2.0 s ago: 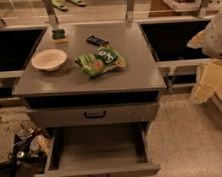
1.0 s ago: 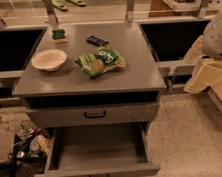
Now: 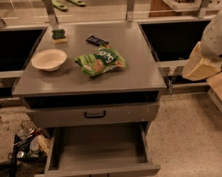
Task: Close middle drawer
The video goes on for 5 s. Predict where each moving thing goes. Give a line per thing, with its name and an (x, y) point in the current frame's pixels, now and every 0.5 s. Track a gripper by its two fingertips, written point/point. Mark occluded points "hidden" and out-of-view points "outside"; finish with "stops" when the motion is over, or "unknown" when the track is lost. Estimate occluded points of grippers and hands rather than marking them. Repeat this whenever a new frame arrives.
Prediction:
robot gripper: (182, 74)/(183, 77) (179, 86)/(180, 89) (172, 108)/(173, 111) (165, 125)/(166, 128) (161, 135)/(162, 138) (159, 144)/(160, 147) (158, 153)/(159, 157) (156, 170)/(157, 172) (154, 176)/(155, 176) (151, 176)/(152, 176) (148, 176)/(150, 176)

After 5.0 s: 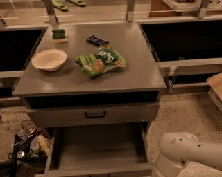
grey drawer with black handle: (99, 153) (99, 153) (99, 153) (99, 153) (99, 153) (99, 153) (99, 153) (99, 152) (99, 151) (99, 149) (98, 147)
robot gripper: (148, 176)/(150, 176) (147, 176)/(149, 176) (146, 176)/(147, 176) (145, 176)/(146, 176) (144, 176)/(145, 176) (143, 176)/(144, 176) (142, 176)/(143, 176) (139, 176)/(140, 176) (137, 176)/(138, 176) (136, 175)/(137, 176) (133, 170)/(135, 173)

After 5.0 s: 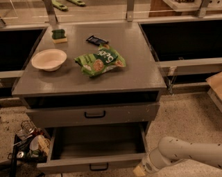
grey drawer with black handle: (98, 147) (98, 146) (98, 145) (98, 143) (98, 142) (98, 140) (98, 140) (98, 139) (98, 138) (98, 136) (97, 133)
robot gripper: (133, 170)/(135, 173) (133, 169)/(134, 172) (132, 167)/(134, 170) (131, 161)/(133, 164) (130, 157)/(132, 160) (129, 153)/(131, 156) (129, 152)/(130, 155) (128, 151)/(130, 154) (127, 148)/(128, 151) (125, 145)/(126, 147) (123, 140)/(124, 142)

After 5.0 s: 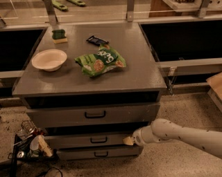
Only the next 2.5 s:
robot gripper: (123, 140)/(124, 142) (122, 139)/(123, 142) (121, 137)/(122, 140) (121, 138)/(123, 140) (126, 141)/(127, 144) (135, 148)/(137, 151)

